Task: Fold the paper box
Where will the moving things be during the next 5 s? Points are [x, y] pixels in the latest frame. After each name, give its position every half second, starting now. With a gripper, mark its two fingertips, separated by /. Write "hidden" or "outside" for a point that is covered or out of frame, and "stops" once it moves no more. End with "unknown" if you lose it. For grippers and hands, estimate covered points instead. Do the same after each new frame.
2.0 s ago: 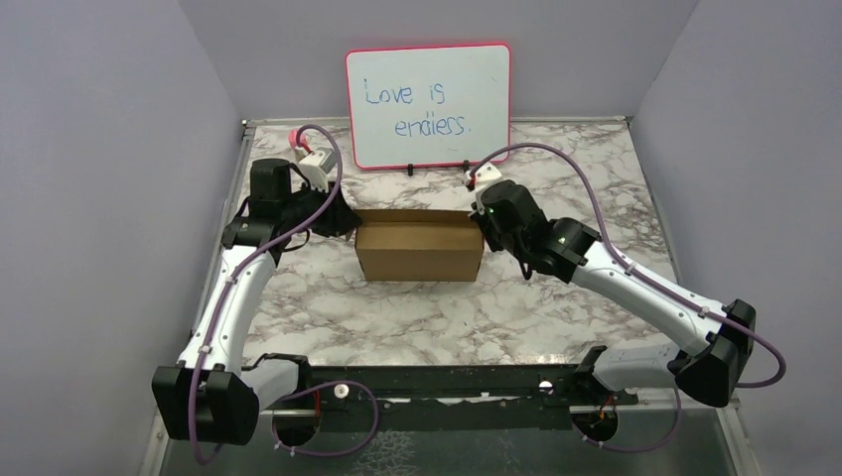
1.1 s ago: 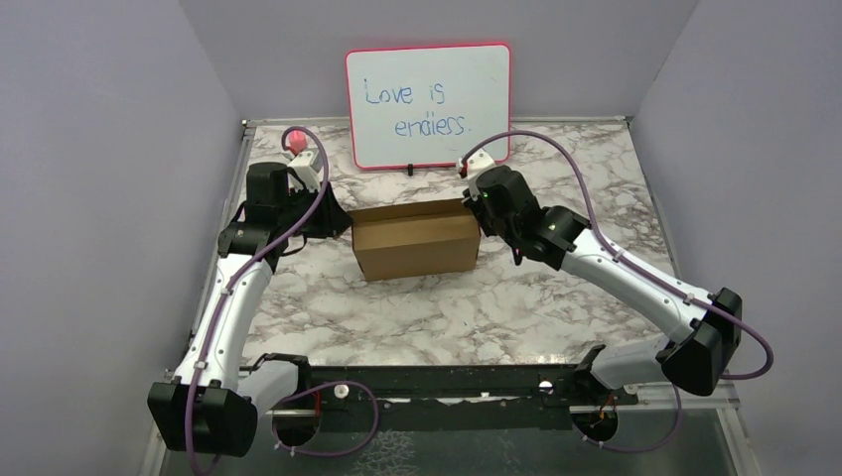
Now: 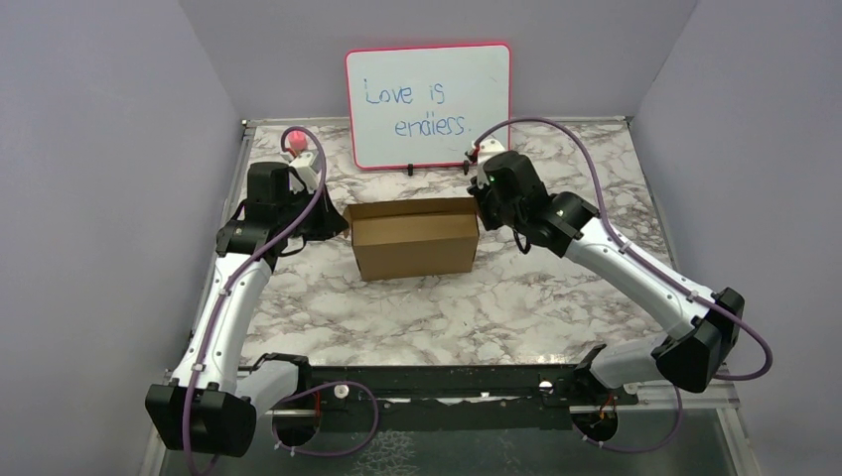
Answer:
robot's left gripper: [348, 223]/[348, 223] [355, 222]/[355, 222] [356, 222]/[356, 222] [357, 221]/[357, 221] [358, 221]/[358, 221] [359, 219]/[359, 219] [358, 225]/[358, 225] [351, 237]/[365, 235] [342, 224]/[373, 217] [349, 221]/[373, 211] [361, 227]/[369, 223]
robot's right gripper: [480, 208]/[480, 208] [481, 209]/[481, 209] [482, 208]/[483, 208] [483, 212]/[484, 212] [482, 212]/[483, 212] [482, 212]/[483, 212] [482, 213]/[482, 213] [474, 224]/[489, 225] [467, 210]/[503, 211] [478, 207]/[509, 213] [469, 213]/[496, 219]

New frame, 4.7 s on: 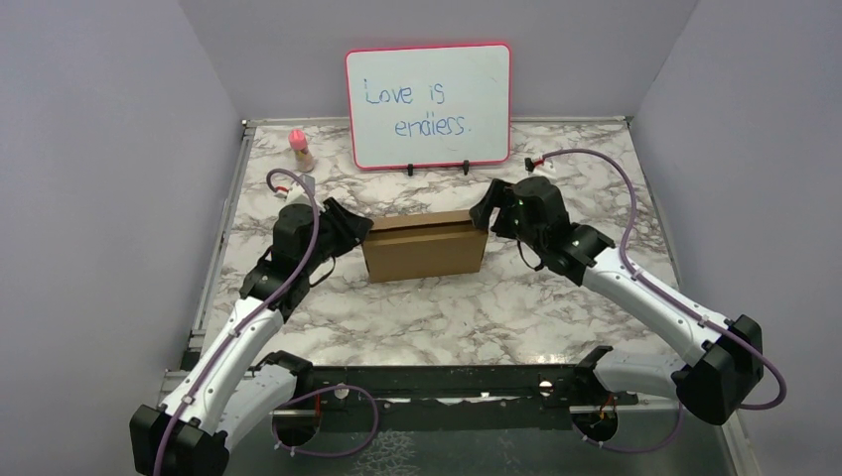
robot's right gripper: [472, 211]/[501, 217] [469, 216]/[495, 221] [466, 217]/[490, 223] [464, 215]/[488, 221] [468, 219]/[493, 223] [472, 222]/[496, 226] [475, 227]/[490, 228] [474, 220]/[485, 221] [471, 213]/[480, 213] [469, 206]/[478, 207] [469, 217]/[481, 217]

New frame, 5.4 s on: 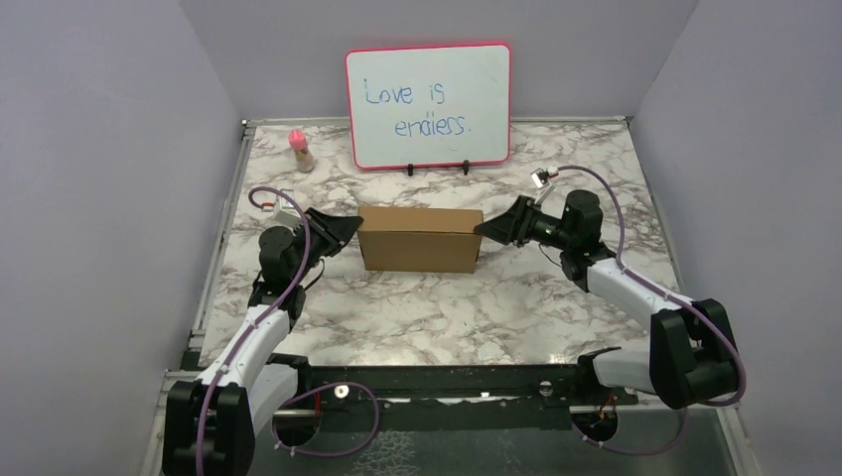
robot's left gripper: [356, 223]/[359, 220] [357, 223]/[360, 220] [355, 226]/[360, 220] [350, 224]/[359, 216] [356, 223]/[360, 219] [356, 224]/[360, 221] [355, 224]/[359, 221] [353, 226]/[356, 223] [351, 227]/[353, 224] [332, 225]/[347, 214] [322, 226]/[347, 215]
robot's right gripper: [477, 228]/[484, 228] [479, 230]/[482, 229] [478, 225]/[483, 226] [479, 210]/[483, 211] [479, 216]/[482, 216] [482, 218]/[487, 219] [482, 220]/[486, 220] [483, 220]/[486, 219] [492, 235]/[495, 235] [496, 202]/[512, 201] [454, 205]/[472, 186]

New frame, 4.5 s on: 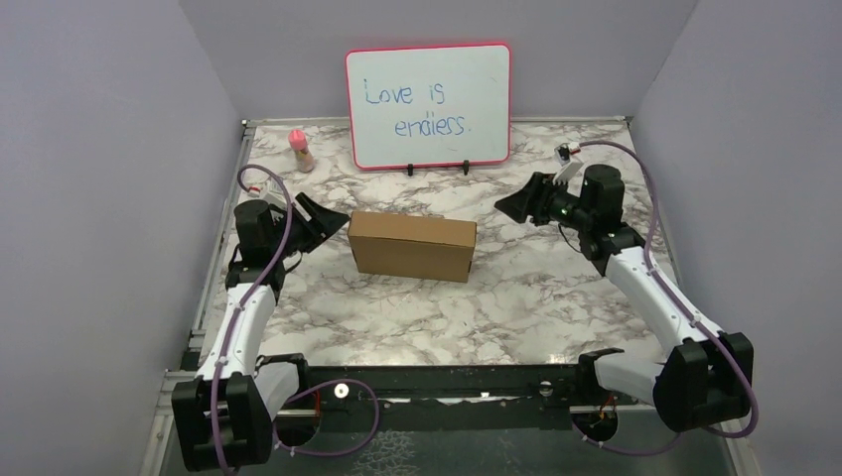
brown cardboard box: [413, 246] [413, 246] [413, 246] [413, 246] [409, 246] [425, 232] [433, 228] [432, 236] stops
robot's left gripper: [334, 226]/[347, 215] [324, 225]/[348, 214] [298, 221]/[339, 220] [289, 241]/[330, 236] [280, 237]/[321, 230] [278, 237]/[319, 229] [276, 237]/[318, 229] [279, 236]/[320, 230] [283, 235]/[325, 230] [265, 239]/[307, 230] [231, 249]/[275, 233]
robot's right gripper: [497, 203]/[512, 202] [459, 206]/[477, 188] [413, 237]/[422, 205] [402, 249]/[411, 218] [401, 255]/[406, 229] [426, 248]/[426, 223] [426, 261]/[429, 225] [425, 294]/[437, 256] [475, 210]/[510, 197] [555, 203]/[598, 207] [576, 214]/[622, 219]

